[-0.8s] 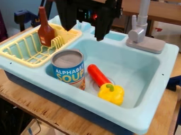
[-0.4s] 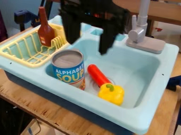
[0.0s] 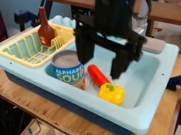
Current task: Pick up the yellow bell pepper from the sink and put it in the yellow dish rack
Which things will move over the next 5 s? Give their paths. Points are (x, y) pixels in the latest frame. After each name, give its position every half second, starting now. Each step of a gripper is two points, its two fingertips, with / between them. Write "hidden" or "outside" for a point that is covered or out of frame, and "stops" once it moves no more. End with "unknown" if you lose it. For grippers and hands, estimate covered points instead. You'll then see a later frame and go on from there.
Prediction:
yellow bell pepper: (111, 97) (111, 97) (111, 97) (111, 97) (109, 97) (106, 76) (102, 40) (75, 23) (65, 24) (59, 26) (56, 29)
red toy sausage: (103, 81) (103, 81) (103, 81) (103, 81) (102, 80) (100, 81) (99, 83) (101, 82) (99, 83) stops
black robot gripper: (83, 64)/(115, 79) (88, 70)/(115, 87) (93, 76)/(116, 95) (98, 81)/(116, 100) (101, 86)/(110, 94) (99, 65)/(104, 67) (94, 26)/(99, 28) (68, 10)/(73, 11) (59, 12)/(64, 13) (52, 15)/(57, 16) (50, 18)/(55, 19)

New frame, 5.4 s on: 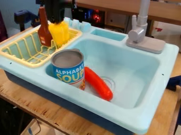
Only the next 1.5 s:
yellow bell pepper: (59, 33) (61, 37) stops
black robot gripper: (53, 22)/(58, 23) (54, 25)/(61, 26) (51, 17)/(67, 20) (48, 11)/(71, 15)

